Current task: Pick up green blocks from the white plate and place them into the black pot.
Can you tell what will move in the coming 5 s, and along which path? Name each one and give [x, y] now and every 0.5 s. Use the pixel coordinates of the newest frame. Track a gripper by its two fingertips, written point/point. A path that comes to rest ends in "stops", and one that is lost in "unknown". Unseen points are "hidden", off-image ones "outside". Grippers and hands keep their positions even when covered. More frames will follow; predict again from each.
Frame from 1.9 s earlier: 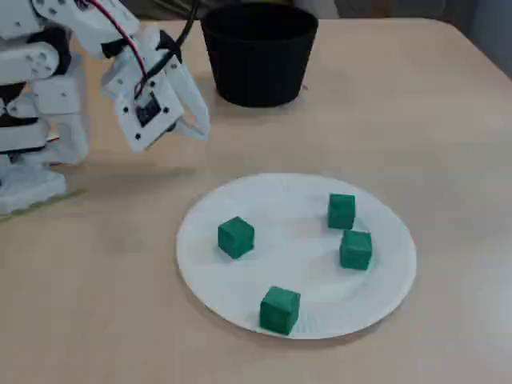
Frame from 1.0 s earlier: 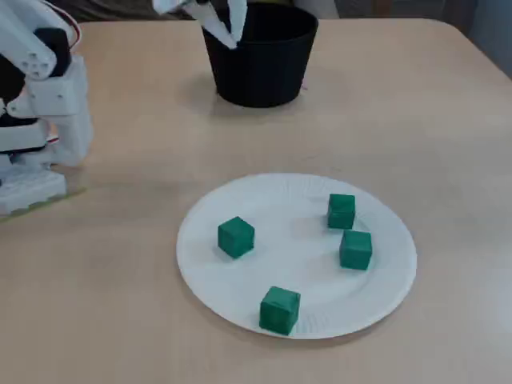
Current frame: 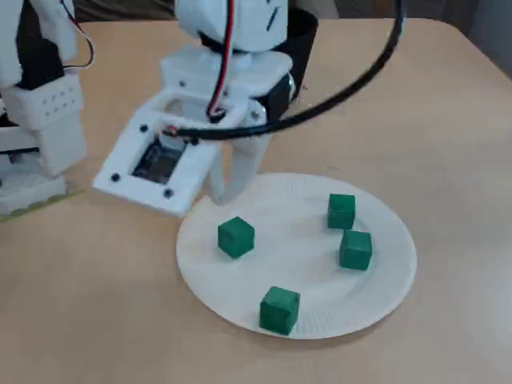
green block: [280, 310] [280, 310] [280, 310] [280, 310] [280, 310] [280, 304] [317, 233] [385, 46] hidden [265, 30] hidden
gripper: [223, 199]/[224, 199] [232, 225]/[317, 252] [230, 257]/[319, 285] [239, 279]/[318, 308] [241, 296]/[314, 329] [260, 313]/[281, 323] [307, 258]/[330, 263] [372, 15]/[391, 4] outside [259, 5]/outside [262, 10]/outside

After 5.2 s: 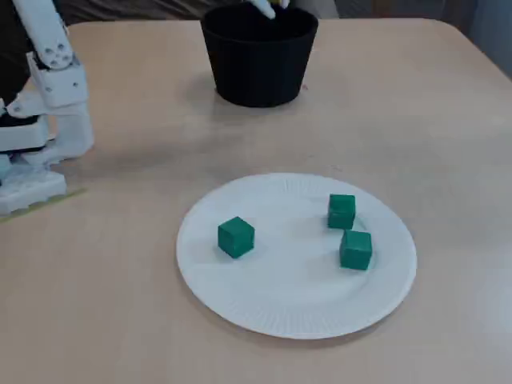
green block: [355, 250] [355, 250] [355, 250] [355, 250] hidden hidden hidden hidden [406, 95] hidden hidden
gripper: [279, 17]/[291, 8] [290, 103]/[290, 103] [300, 174]/[301, 174] [286, 206]/[348, 205] [300, 223]/[371, 223] [301, 236]/[369, 239] [314, 257]/[359, 259] [338, 244]/[359, 244] outside outside outside

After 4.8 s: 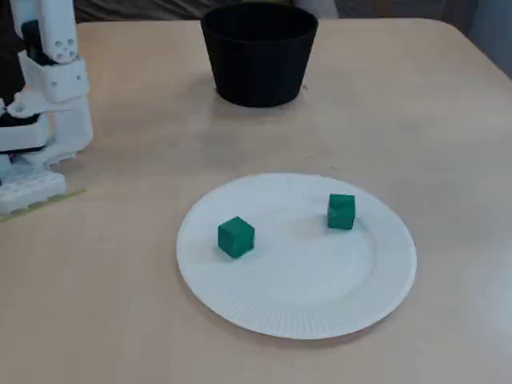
green block: [342, 211] [342, 211] [342, 211] [342, 211] [342, 211] [342, 211] [342, 211] [342, 211] hidden hidden [396, 87]
gripper: outside [253, 8]/[263, 1] [255, 12]/outside [285, 5]/[285, 5] [296, 101]/[296, 101] [306, 160]/[307, 160] [297, 190]/[359, 185] [316, 207]/[382, 203] [318, 219]/[381, 221] [326, 224]/[345, 225] [397, 50]/[417, 37]

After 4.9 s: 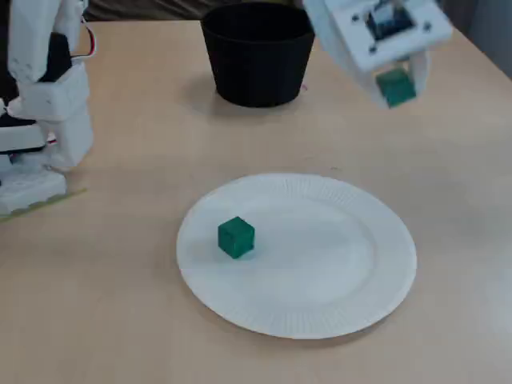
green block: [396, 87] hidden [259, 0] hidden hidden hidden hidden hidden hidden hidden hidden
green block: [236, 238] [236, 238] [236, 238] [236, 238] [236, 238] [236, 238] [236, 238] [236, 238] [262, 196] [304, 127] [347, 58]
gripper: [386, 117]/[407, 109] outside [262, 4]/outside [255, 17]/outside [264, 24]/[264, 24] [219, 113]/[219, 113] [190, 160]/[190, 160] [175, 191]/[225, 222] [192, 214]/[239, 243] [219, 233]/[236, 243] [303, 180]/[323, 179]

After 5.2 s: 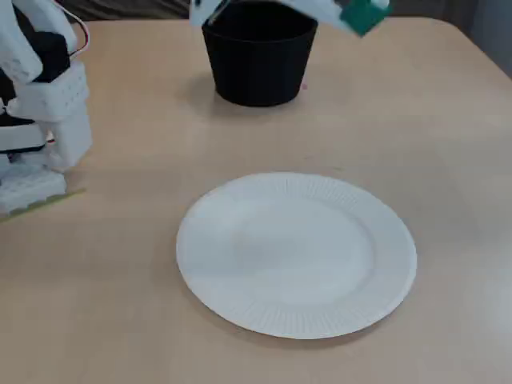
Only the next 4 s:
gripper: [362, 33]/[382, 16] outside outside [245, 5]/outside outside [258, 12]/[258, 12] [227, 109]/[227, 109] [222, 134]/[222, 134] [222, 134]/[222, 134]

